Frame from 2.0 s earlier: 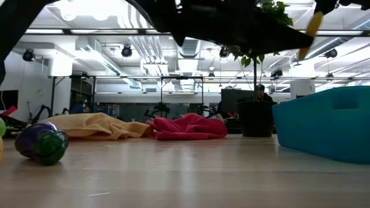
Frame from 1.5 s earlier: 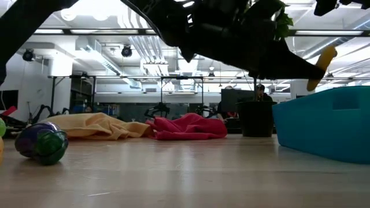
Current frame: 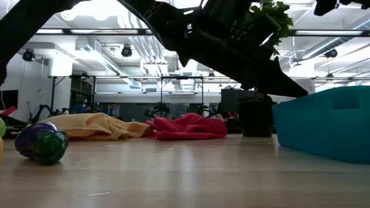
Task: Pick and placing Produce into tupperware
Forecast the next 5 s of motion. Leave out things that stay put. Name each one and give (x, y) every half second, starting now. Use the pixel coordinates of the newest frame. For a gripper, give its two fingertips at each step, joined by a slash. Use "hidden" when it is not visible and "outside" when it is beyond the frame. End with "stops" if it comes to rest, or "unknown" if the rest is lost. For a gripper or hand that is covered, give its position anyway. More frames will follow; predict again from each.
purple toy eggplant: (42, 143) (42, 143) (42, 143) (42, 143) (42, 143) (42, 143) (42, 143) (42, 143) (51, 141) (62, 139) (74, 136)
robot's left gripper: (302, 94)/(306, 95) (281, 72)/(282, 71) (229, 68)/(226, 68) (150, 79)/(140, 78) (101, 75)/(87, 72) (85, 70)/(52, 57) (73, 109)/(28, 102) (74, 137)/(26, 137) (71, 153)/(21, 158) (55, 155)/(34, 157) (82, 149)/(65, 150)

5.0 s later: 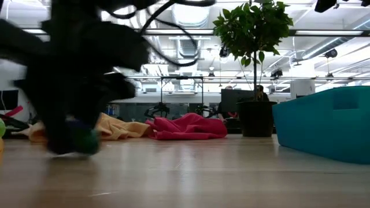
purple toy eggplant: (74, 136) (168, 85) (262, 33) (319, 50) (337, 72) hidden hidden hidden hidden hidden hidden
robot's left gripper: (82, 149)/(65, 150) (217, 81)/(213, 82) (279, 24)/(281, 21) (327, 57)/(332, 56) (342, 84)/(350, 86) (338, 85)/(349, 88) (321, 65)/(330, 65) (205, 60)/(204, 59) (79, 23)/(69, 16) (23, 42)/(5, 32) outside

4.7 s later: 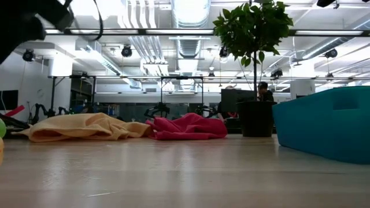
light green toy vegetable: (1, 128) (1, 128) (1, 128) (1, 127) (2, 126) (4, 124) (56, 111) (142, 90) (228, 69) (290, 56) (309, 61)
robot's left gripper: outside (9, 85)/outside (0, 112)/outside outside outside outside (52, 124)/(31, 124) (178, 76)/(175, 73) (238, 69)/(242, 69) (301, 58)/(309, 57) (321, 76)/(331, 76)

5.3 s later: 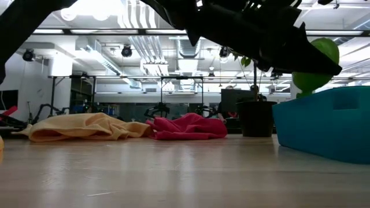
robot's left gripper: (328, 71)/(338, 70) (326, 66)/(340, 64) (282, 26)/(291, 9) (157, 11)/outside (20, 64)/(28, 55) outside outside outside outside outside (111, 133)/(110, 133)

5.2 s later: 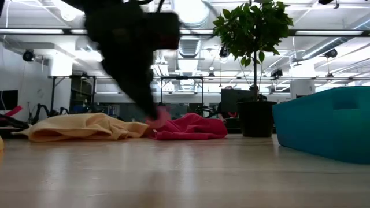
small pink toy food piece: (157, 117) (238, 53) (274, 56) (309, 59) hidden hidden hidden hidden hidden hidden hidden
robot's left gripper: (156, 119)/(155, 118) (237, 58)/(238, 55) (269, 43)/(270, 40) (311, 61)/(315, 58) (311, 62)/(319, 57) (306, 53)/(315, 42) outside outside outside outside (20, 87)/outside

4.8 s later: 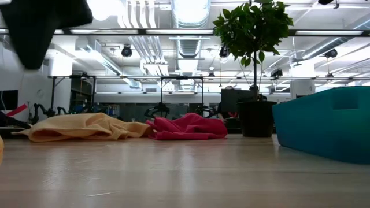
long orange toy food: (1, 150) (1, 150) (1, 150) (5, 146) (64, 118) (237, 54) (289, 35) (334, 34) (335, 47) hidden hidden
robot's left gripper: (33, 62)/outside outside outside outside (53, 134)/(27, 139) (240, 64)/(241, 64) (296, 37)/(301, 35) (332, 46)/(340, 44) (333, 59)/(345, 58) (331, 59)/(344, 58) (256, 17)/(261, 0)

